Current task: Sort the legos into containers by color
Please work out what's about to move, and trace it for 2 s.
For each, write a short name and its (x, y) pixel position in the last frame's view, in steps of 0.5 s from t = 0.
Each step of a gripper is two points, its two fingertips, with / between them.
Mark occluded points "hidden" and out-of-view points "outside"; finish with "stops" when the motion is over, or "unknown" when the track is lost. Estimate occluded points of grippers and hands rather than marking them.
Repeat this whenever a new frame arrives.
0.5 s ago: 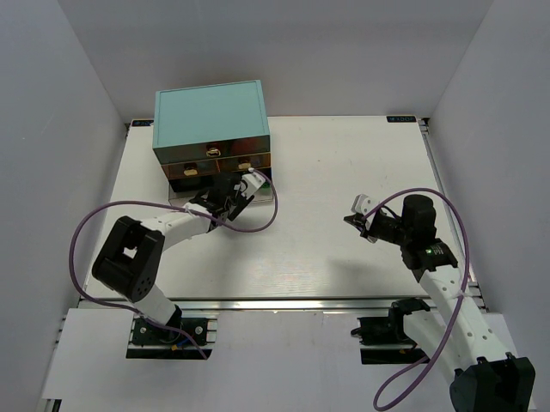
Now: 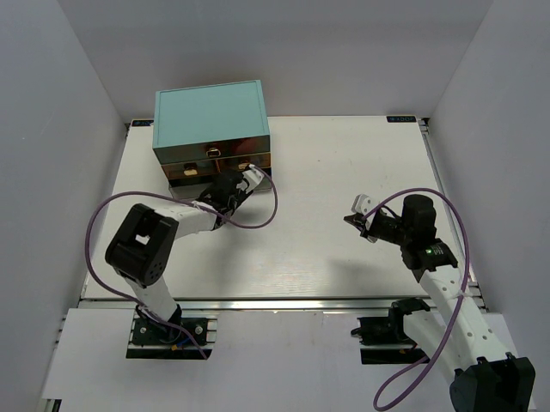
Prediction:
robot's left gripper: (217, 185)/(229, 196) (212, 174)/(225, 184) (208, 174)/(223, 184) (210, 160)/(234, 167) (230, 188)/(253, 206)
robot's right gripper: (344, 218)/(344, 218) (345, 217)/(345, 217) (345, 217)/(345, 217) (338, 226)/(352, 202) (348, 204)/(370, 191)

